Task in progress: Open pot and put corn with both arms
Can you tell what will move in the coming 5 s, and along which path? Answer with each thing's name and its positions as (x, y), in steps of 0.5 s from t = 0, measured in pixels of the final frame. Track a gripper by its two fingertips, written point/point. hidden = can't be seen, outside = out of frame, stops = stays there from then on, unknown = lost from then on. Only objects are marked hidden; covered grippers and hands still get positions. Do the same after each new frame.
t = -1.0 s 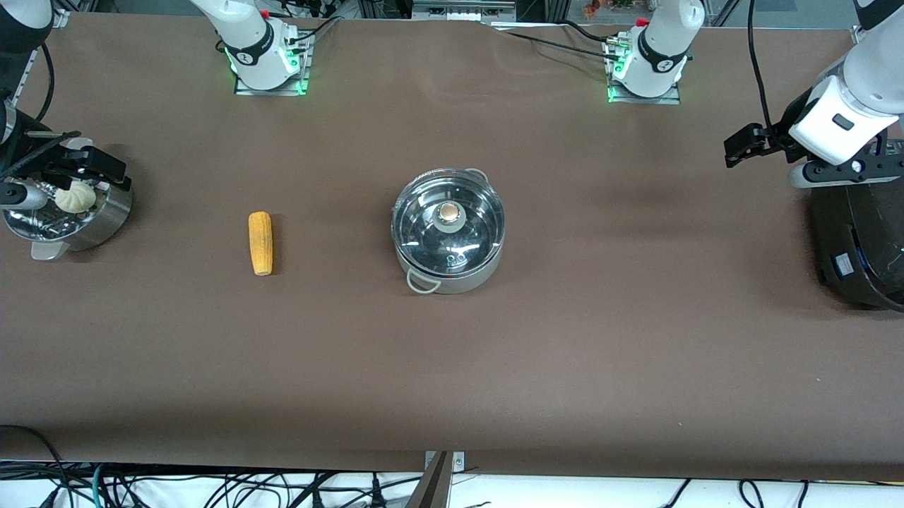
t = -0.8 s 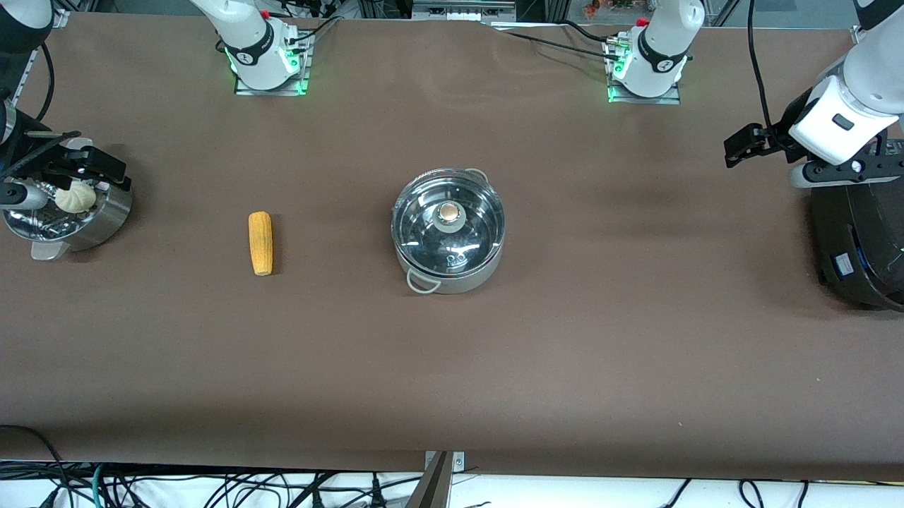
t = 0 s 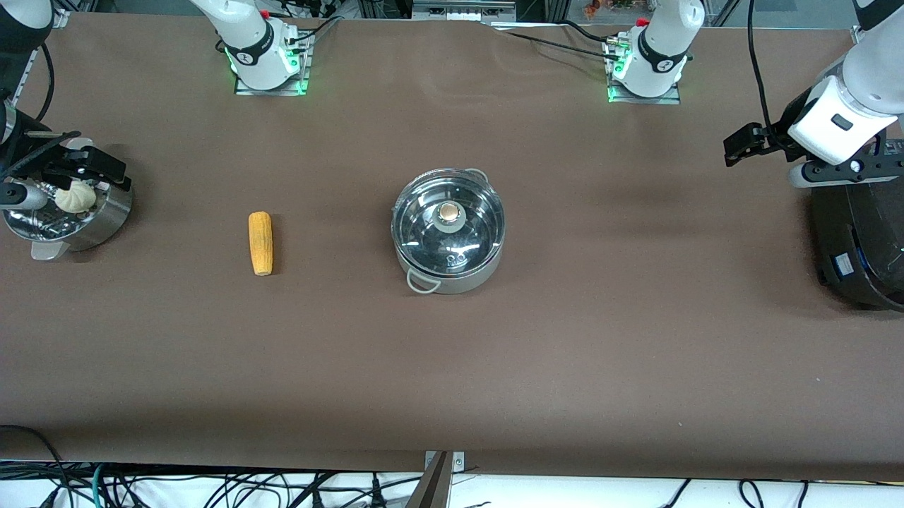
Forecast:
yellow corn cob: (260, 243) (260, 243) (260, 243) (260, 243) (260, 243) (260, 243) (254, 250) (238, 248) (254, 237) (331, 222) (378, 226)
glass pot lid with knob: (448, 222) (448, 222) (448, 222) (448, 222) (448, 222) (448, 222) (448, 222) (448, 222) (449, 222) (470, 226) (542, 234)
robot's left gripper: (728, 161)/(784, 157) (731, 160)/(784, 158) (734, 160)/(787, 158) (657, 174)/(705, 174) (481, 184)/(527, 176) (430, 208)/(471, 197) (428, 213)/(461, 204) (435, 213)/(456, 207) (436, 215)/(457, 209) (449, 210)/(472, 204) (558, 225)/(583, 222)
robot's right gripper: (72, 185)/(126, 186) (72, 185)/(126, 186) (84, 189)/(138, 189) (185, 222)/(227, 219) (226, 233)/(263, 229) (239, 239)/(270, 236) (243, 244)/(260, 243) (221, 243)/(234, 241) (243, 230)/(258, 227) (323, 215)/(337, 211) (376, 216)/(389, 213)

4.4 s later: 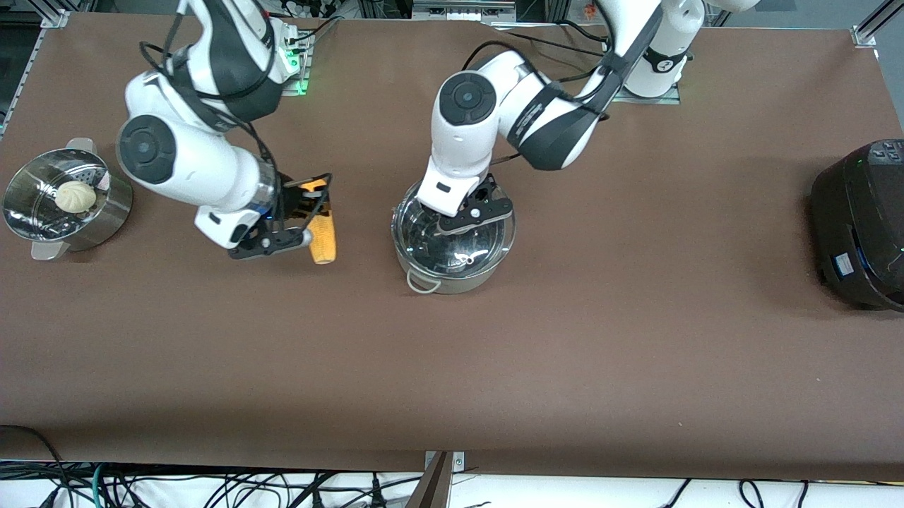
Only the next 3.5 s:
yellow corn cob: (321, 222) (367, 225) (414, 229) (451, 232) (463, 231) stops
glass pot lid with knob: (453, 224) (525, 232) (597, 240) (647, 242) stops
robot's left gripper: (442, 213)/(464, 207) (522, 218)/(547, 214) (652, 244)/(675, 245) (644, 233)/(663, 235) (637, 230)/(665, 234) (671, 219)/(713, 224) (748, 166)/(807, 167) (763, 161)/(822, 160)
robot's right gripper: (309, 215)/(323, 212) (363, 214)/(376, 211) (425, 214)/(436, 211) (442, 228)/(456, 225) (394, 228)/(432, 217) (288, 236)/(335, 229) (102, 222)/(156, 224) (51, 185)/(106, 185)

